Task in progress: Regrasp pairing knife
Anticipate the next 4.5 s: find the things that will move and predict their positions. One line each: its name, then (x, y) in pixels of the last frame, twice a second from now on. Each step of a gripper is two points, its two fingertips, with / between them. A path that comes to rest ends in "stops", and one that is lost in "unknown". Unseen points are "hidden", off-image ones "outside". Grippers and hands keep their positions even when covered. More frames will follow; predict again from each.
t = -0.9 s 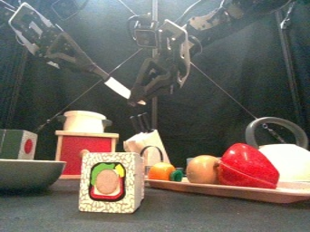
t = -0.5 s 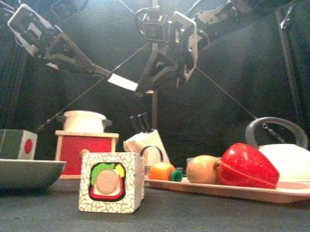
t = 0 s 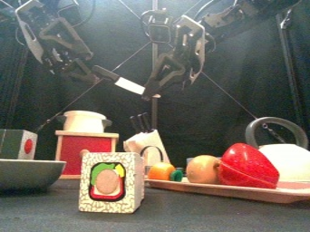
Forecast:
paring knife with black handle: (126, 84) (140, 83) (142, 85) (143, 86) (143, 85) (138, 88) (135, 90) (135, 92) stops
left gripper: (92, 56)/(100, 80) (103, 46)/(99, 73) (117, 34)/(117, 57) (119, 37)/(121, 56) (99, 50)/(108, 71) (106, 63)/(115, 85) (110, 70)/(118, 91) (113, 72)/(116, 88) (113, 78)/(113, 86) (111, 81)/(110, 87)
right gripper: (144, 96)/(146, 99) (158, 95)/(161, 99) (160, 97)/(162, 100) (161, 98)/(163, 101) (161, 98)/(164, 101) (157, 101)/(159, 104) (154, 104)/(157, 108) (155, 106)/(157, 110) stops

